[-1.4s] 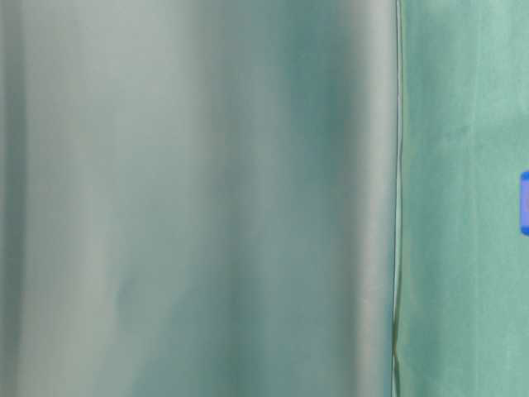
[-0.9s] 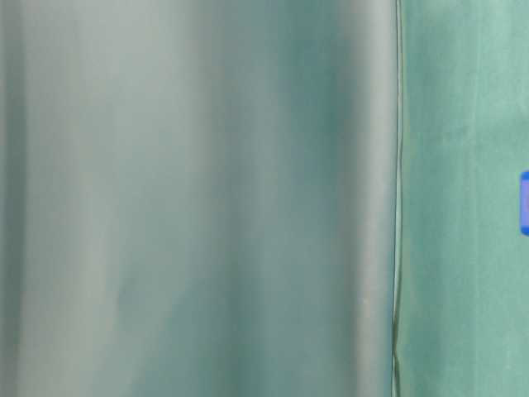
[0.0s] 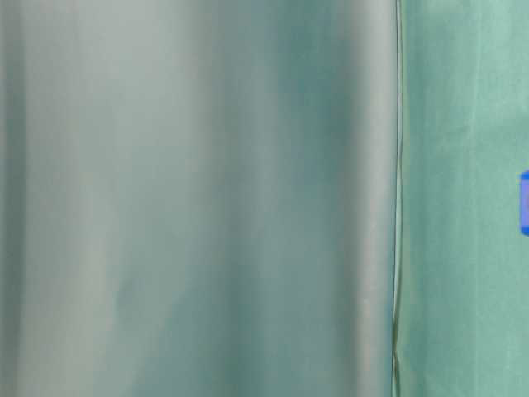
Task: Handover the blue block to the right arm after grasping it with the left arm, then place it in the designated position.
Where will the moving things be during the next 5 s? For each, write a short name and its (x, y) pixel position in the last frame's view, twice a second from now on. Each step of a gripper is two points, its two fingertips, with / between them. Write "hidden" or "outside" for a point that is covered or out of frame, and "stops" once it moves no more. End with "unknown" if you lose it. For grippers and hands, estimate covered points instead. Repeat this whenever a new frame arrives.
left gripper: outside outside outside (107, 218)/(132, 217) (157, 223)/(173, 221) (196, 231)/(206, 227) (211, 241)/(218, 234) (211, 241)/(218, 234) (211, 241)/(218, 234) (211, 241)/(218, 234) (266, 235)/(265, 229)

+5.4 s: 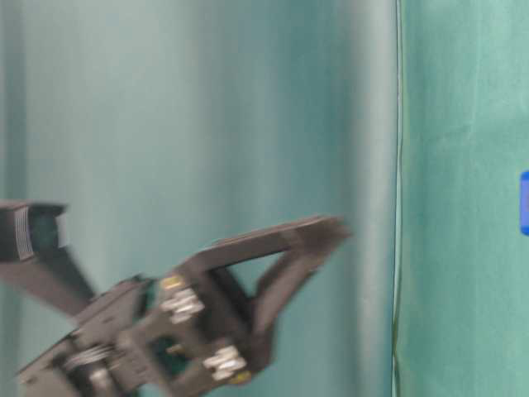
blue block: (526, 203) (526, 203) (526, 203) (526, 203) (521, 209) (441, 214) (261, 218) (140, 223) (127, 225) stops
left gripper: (344, 227)/(331, 222) (515, 205)/(467, 207) (527, 211)/(527, 211) (527, 213)/(527, 211) (527, 214)/(527, 213) (463, 214)/(460, 215) (294, 212)/(293, 216) (168, 214)/(179, 221) (153, 216)/(167, 223) stops

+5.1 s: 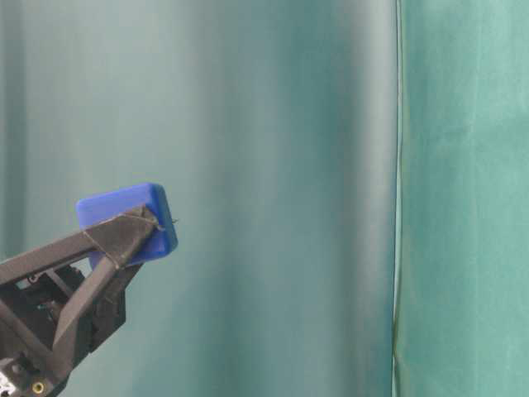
blue block: (126, 225) (91, 231) (39, 256) (36, 260) stops
left gripper: (152, 216)/(166, 223) (114, 215)/(133, 222) (36, 239)/(70, 238) (32, 244)/(66, 242) stops

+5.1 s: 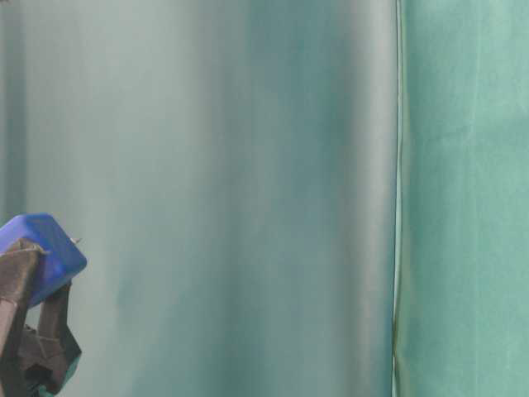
blue block: (37, 261) (37, 261) (37, 261) (34, 261) (34, 261) (36, 260) (34, 259) (36, 233) (41, 163) (43, 165) (46, 162)
left gripper: (32, 244)/(67, 242) (32, 244)/(67, 242) (33, 245)/(68, 243) (31, 246)/(66, 245) (34, 246)/(68, 245) (38, 248)/(73, 246) (37, 255)/(78, 251) (39, 280)/(82, 265) (34, 324)/(79, 300) (39, 323)/(83, 299) (40, 323)/(83, 299)
right gripper: outside (78, 114)/(0, 132) (77, 257)/(0, 275) (78, 277)/(0, 295) (79, 278)/(0, 294) (82, 278)/(2, 293) (81, 277)/(2, 292) (89, 244)/(5, 262) (91, 177)/(9, 192) (80, 177)/(19, 183) (41, 183)/(53, 175)

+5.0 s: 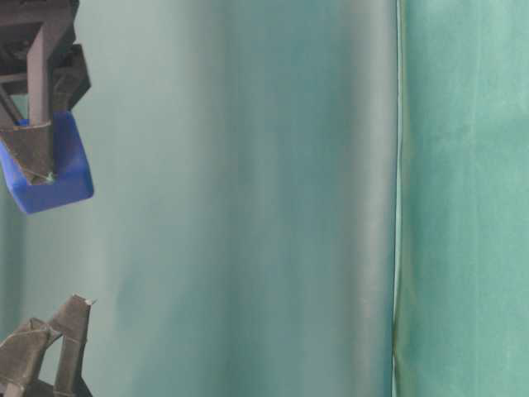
blue block: (46, 162) (49, 161) (53, 160) (55, 160) (55, 160) (61, 158) (96, 148) (129, 127) (142, 119) (210, 140) (346, 175)
right gripper: (41, 183)/(53, 175) (45, 182)/(57, 173) (48, 181)/(61, 172) (50, 180)/(63, 171) (50, 180)/(63, 171) (57, 179)/(69, 169) (99, 170)/(104, 159) (137, 148)/(138, 137) (153, 140)/(151, 130) (229, 162)/(219, 150) (375, 193)/(355, 185)

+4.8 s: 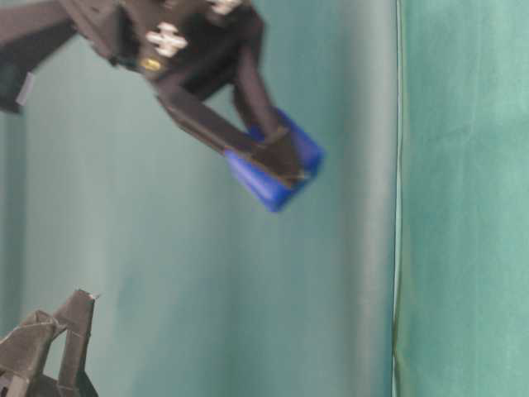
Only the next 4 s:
blue block: (274, 160) (441, 195) (500, 222) (522, 238) (524, 240) (524, 240) (525, 233) (527, 207) (527, 207)
right gripper: (298, 182)/(283, 170) (477, 207)/(451, 205) (521, 227)/(510, 227) (527, 242)/(527, 244) (527, 244)/(527, 246) (527, 244)/(527, 246) (527, 246)/(527, 248) (527, 251)/(526, 255) (527, 248)/(514, 255)

